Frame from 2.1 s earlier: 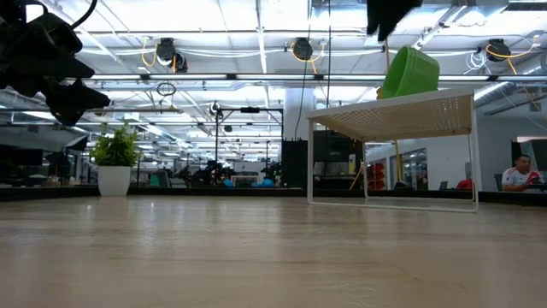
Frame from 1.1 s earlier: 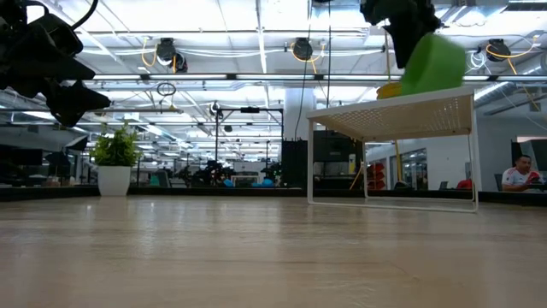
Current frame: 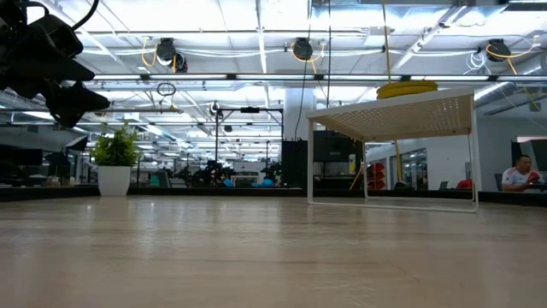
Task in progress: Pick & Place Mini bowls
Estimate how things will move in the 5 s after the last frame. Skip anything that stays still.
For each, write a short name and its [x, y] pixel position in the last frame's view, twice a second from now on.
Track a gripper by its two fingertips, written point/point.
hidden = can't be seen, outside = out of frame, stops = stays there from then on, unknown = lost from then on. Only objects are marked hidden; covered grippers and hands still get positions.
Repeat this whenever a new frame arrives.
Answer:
green bowl: hidden hidden hidden hidden hidden [413, 49] [409, 61] [405, 80] stops
robot's right gripper: outside outside outside outside outside [435, 18]/[435, 18] [425, 58]/[425, 58] [413, 66]/[418, 69] outside outside outside

